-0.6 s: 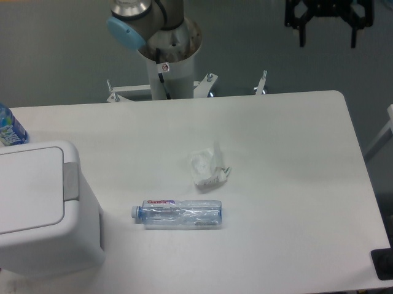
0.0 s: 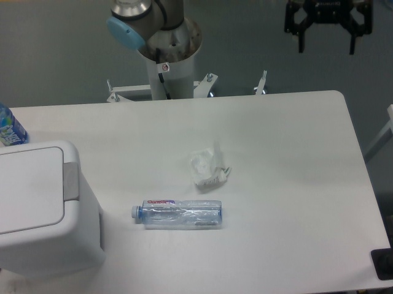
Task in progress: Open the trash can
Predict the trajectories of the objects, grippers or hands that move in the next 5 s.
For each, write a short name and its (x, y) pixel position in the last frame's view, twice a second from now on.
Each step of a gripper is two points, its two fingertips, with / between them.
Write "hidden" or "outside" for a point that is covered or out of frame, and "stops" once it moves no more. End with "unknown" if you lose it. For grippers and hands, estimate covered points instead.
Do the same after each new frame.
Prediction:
gripper: (354, 49)/(306, 48) (331, 86)/(282, 89) (267, 137)/(221, 147) (219, 155)/(173, 166) (167, 172)/(118, 179) (146, 172)/(96, 178) (133, 173)/(83, 177) (127, 176)/(77, 179) stops

